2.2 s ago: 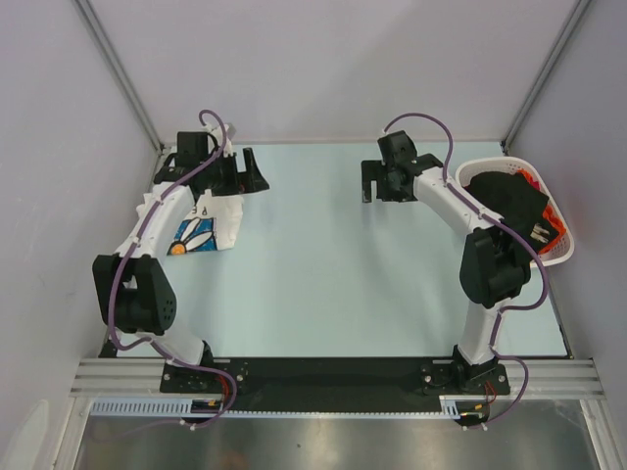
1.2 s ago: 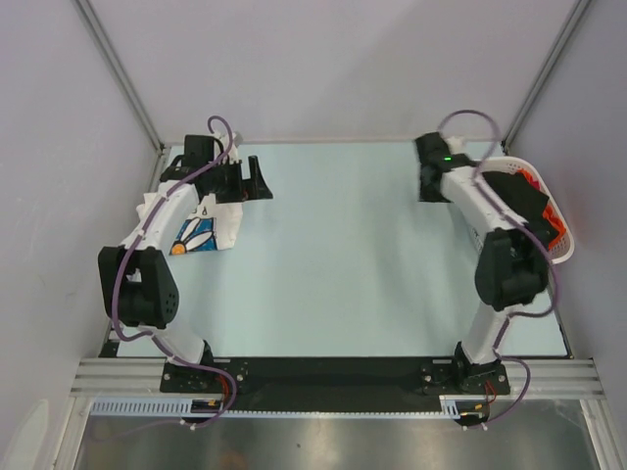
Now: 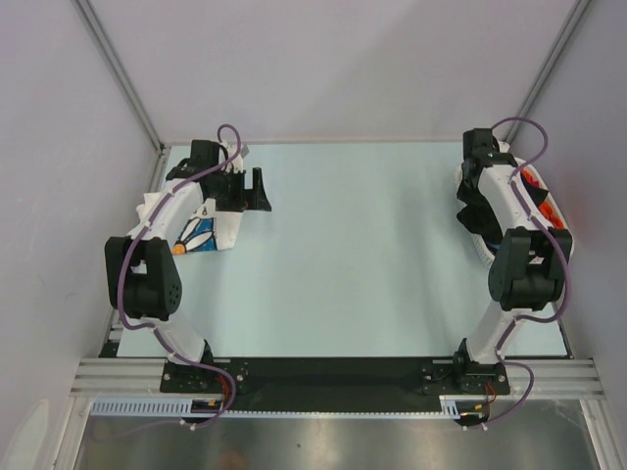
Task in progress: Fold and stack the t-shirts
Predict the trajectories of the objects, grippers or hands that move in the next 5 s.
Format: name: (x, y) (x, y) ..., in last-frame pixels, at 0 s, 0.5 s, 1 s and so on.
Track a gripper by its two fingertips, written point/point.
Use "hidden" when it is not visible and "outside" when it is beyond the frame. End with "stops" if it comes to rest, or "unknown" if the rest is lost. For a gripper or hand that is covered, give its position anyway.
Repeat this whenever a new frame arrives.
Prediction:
black t-shirt: (500, 207) (482, 184) (371, 186) (358, 196) (418, 202) (404, 209) (372, 222) (362, 226) stops
robot's left gripper: (244, 210)/(271, 208) (244, 209)/(270, 207) (229, 195)/(255, 189) (225, 197)/(251, 189) (227, 201)/(252, 193) (228, 201)/(253, 192) (232, 201)/(256, 193) (237, 206)/(260, 198) (239, 209)/(262, 201) stops
robot's right gripper: (473, 204)/(473, 204) (474, 138)/(474, 138) (375, 99)/(375, 99) (383, 186)/(383, 186) (467, 116)/(467, 116) (316, 241)/(317, 240) (301, 237)/(312, 229) (406, 197)/(431, 200) (396, 212)/(420, 214) (405, 213)/(428, 211) (421, 213)/(421, 213)

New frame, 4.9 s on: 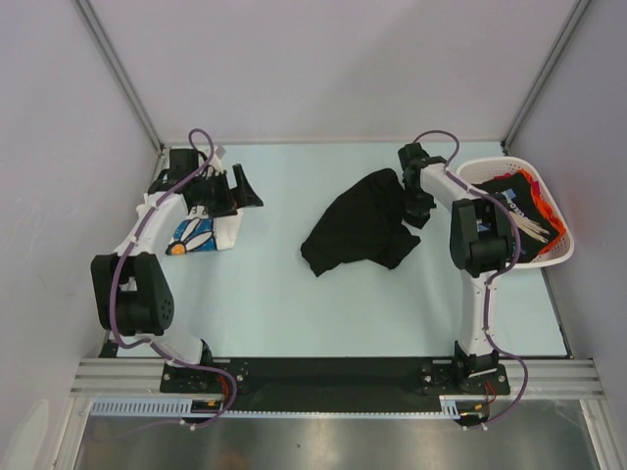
black t-shirt: (362, 226) (363, 223) (384, 198) (508, 236) (469, 241) (434, 244) (418, 250) stops
robot's left gripper: (238, 212)/(262, 203) (248, 208)/(272, 200) (261, 207)/(284, 201) (274, 211)/(296, 208) (262, 203)/(288, 202) (240, 189)/(269, 187) (242, 198)/(270, 195) (262, 197)/(287, 195) (279, 224)/(301, 220) (286, 216)/(308, 213) (284, 216)/(307, 215)
robot's right gripper: (422, 216)/(422, 216) (413, 164)/(413, 164) (428, 87)/(428, 87) outside (404, 65)/(404, 65) (282, 208)/(282, 208) (267, 230)/(281, 223) (419, 161)/(445, 165) (416, 256)/(440, 263) (410, 246)/(432, 250) (425, 273)/(429, 271)

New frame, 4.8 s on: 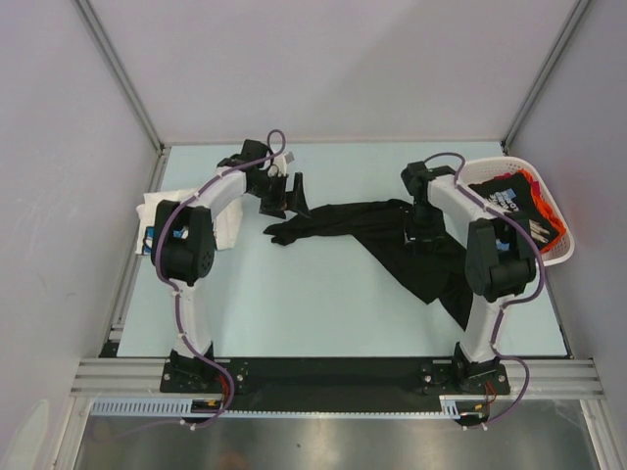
black t-shirt: (416, 251) (416, 251) (411, 258) (398, 264) (385, 268) (380, 269) stops
robot's left gripper: (286, 217)/(309, 215) (284, 216)/(307, 214) (284, 217)/(307, 215) (285, 204)/(309, 203) (287, 198)/(311, 195) (291, 202)/(314, 198) (287, 205)/(311, 202) (281, 206)/(305, 202) stops
robot's right gripper: (415, 254)/(433, 253) (428, 278)/(428, 278) (382, 305)/(382, 305) (335, 265)/(335, 265) (341, 273)/(347, 272) (380, 211)/(399, 213) (369, 209)/(387, 210) (377, 206)/(395, 205) (387, 206)/(413, 214) (366, 195)/(386, 209) (370, 203)/(393, 217)

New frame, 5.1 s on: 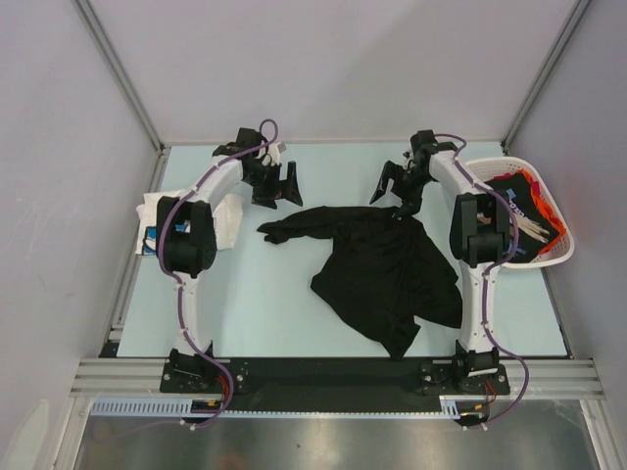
black t-shirt: (380, 269) (379, 267) (376, 236) (376, 226) (376, 225) (376, 225) (372, 225) (358, 226) (327, 236) stops
robot's left gripper: (277, 207)/(301, 204) (277, 212)/(301, 209) (277, 215)/(300, 212) (276, 212)/(300, 210) (305, 216)/(327, 217) (352, 247)/(373, 258) (360, 252)/(373, 260) (322, 254)/(322, 254) (258, 260)/(288, 266) (266, 251)/(299, 256) (289, 267)/(320, 276)
robot's right gripper: (371, 204)/(393, 217) (362, 205)/(365, 207) (361, 161)/(361, 161) (370, 148)/(370, 148) (379, 132)/(399, 137) (435, 169)/(464, 178) (429, 172)/(458, 180) (425, 168)/(454, 176) (400, 203)/(425, 211) (393, 259)/(414, 273) (393, 282)/(413, 295)

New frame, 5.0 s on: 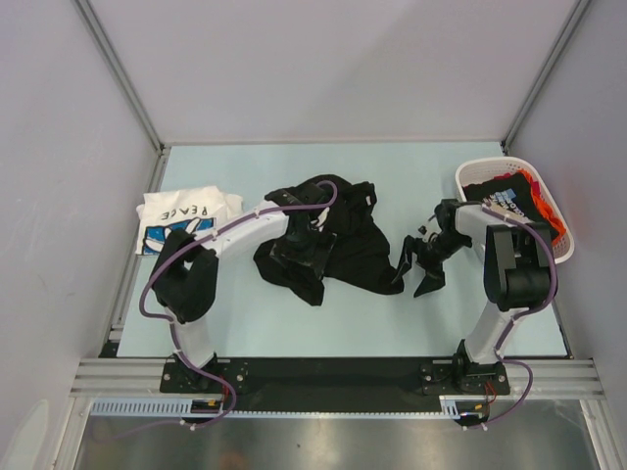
black t-shirt: (325, 237) (325, 237) (327, 236) (329, 229) (333, 209) (334, 163) (343, 170) (352, 176) (351, 175) (351, 191) (355, 250)
robot's left gripper: (289, 267)/(320, 276) (303, 273)/(332, 285) (316, 292)/(318, 293) (273, 259)/(273, 259) (257, 196)/(257, 196) (210, 118)/(210, 118) (121, 94)/(121, 94) (210, 61)/(210, 61) (202, 69)/(202, 69) (144, 116)/(144, 116) (216, 99)/(216, 99)
robot's right gripper: (393, 282)/(413, 295) (387, 284)/(387, 284) (389, 269)/(389, 269) (407, 229)/(407, 229) (435, 181)/(435, 181) (490, 119)/(490, 119) (563, 117)/(563, 117) (505, 74)/(505, 74) (476, 89)/(476, 89) (617, 128)/(617, 128) (502, 88)/(502, 88)

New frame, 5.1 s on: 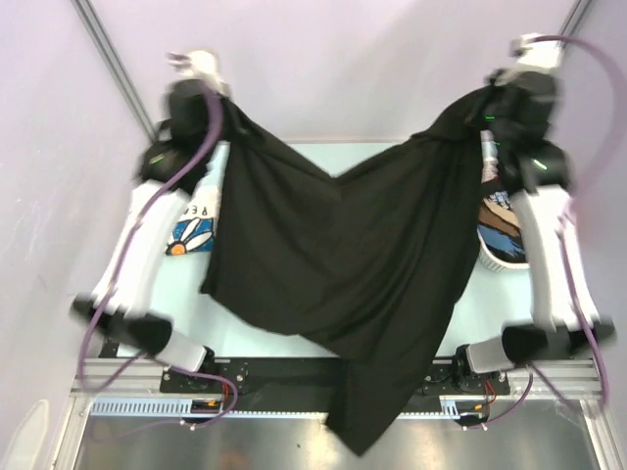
black t-shirt: (356, 258) (356, 247) (356, 237) (356, 235) (356, 235) (356, 235) (353, 242) (350, 247) stops
robot's left gripper: (234, 112)/(234, 112) (254, 150)/(254, 150) (229, 157)/(256, 147) (226, 220)/(255, 210) (238, 255)/(265, 243) (249, 260)/(249, 260) (247, 299)/(247, 299) (233, 255)/(262, 240) (254, 176)/(279, 161) (255, 182)/(280, 168) (250, 185)/(275, 171)
robot's right gripper: (478, 98)/(478, 98) (414, 128)/(414, 128) (406, 134)/(435, 138) (435, 158)/(467, 171) (406, 235)/(430, 253) (404, 220)/(427, 237) (404, 216)/(427, 233) (407, 200)/(430, 216) (389, 151)/(407, 164) (379, 158)/(393, 169) (382, 151)/(393, 158)

